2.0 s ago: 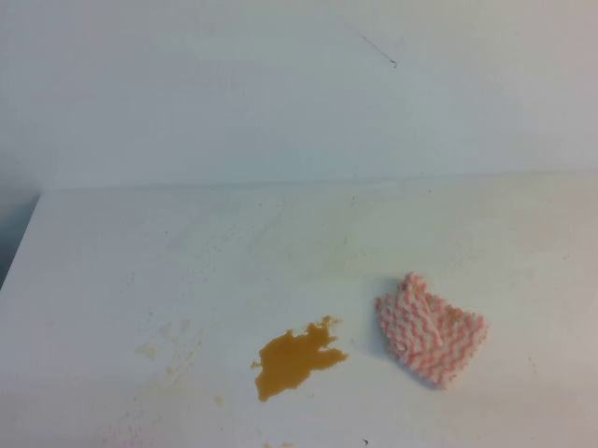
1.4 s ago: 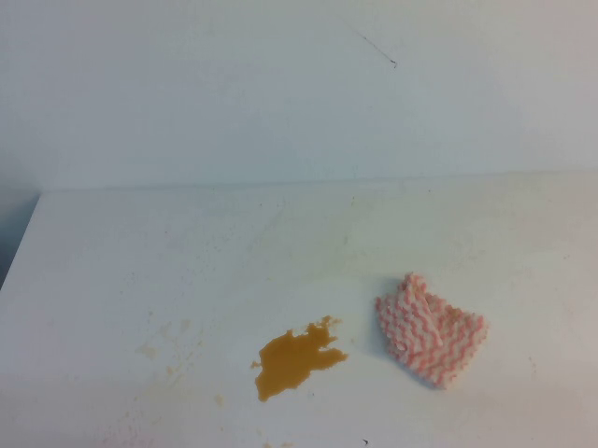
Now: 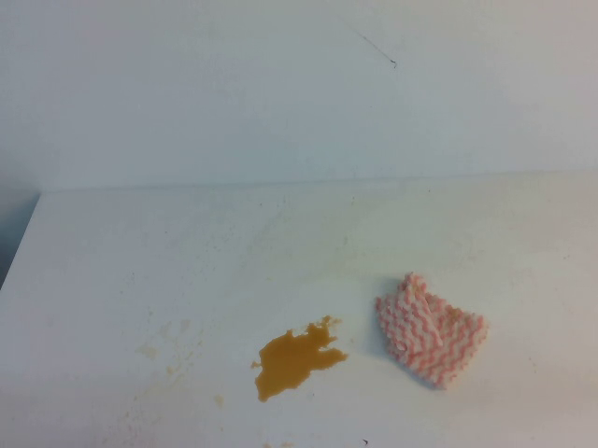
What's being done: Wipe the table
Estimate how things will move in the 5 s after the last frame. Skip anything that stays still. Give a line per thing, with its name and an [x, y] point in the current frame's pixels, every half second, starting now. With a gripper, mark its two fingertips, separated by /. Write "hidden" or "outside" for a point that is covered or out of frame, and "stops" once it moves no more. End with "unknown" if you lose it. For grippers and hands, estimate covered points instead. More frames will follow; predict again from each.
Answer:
pink and white zigzag cloth: [430, 333] [430, 333] [430, 333] [430, 333] [430, 333] [430, 333] [430, 333] [430, 333] [422, 332] [381, 330] [325, 351]
black robot gripper: outside outside outside outside [512, 294]/[536, 272] [470, 333]/[471, 306] [456, 335]/[461, 298] [434, 342]/[433, 305] [396, 344]/[390, 311] [354, 338]/[352, 308] [299, 359]/[298, 328]

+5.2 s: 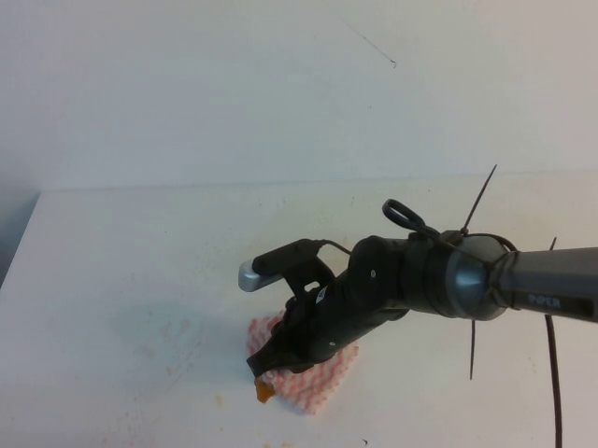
pink and white zigzag cloth: [303, 359] [279, 387] [350, 355] [421, 322] [426, 328] stops
black robot gripper: [278, 368]/[277, 336] [252, 396]/[254, 366] [332, 361]/[335, 338] [411, 326]/[417, 311] [419, 313]/[426, 285] [476, 288]/[462, 263] outside outside outside outside outside

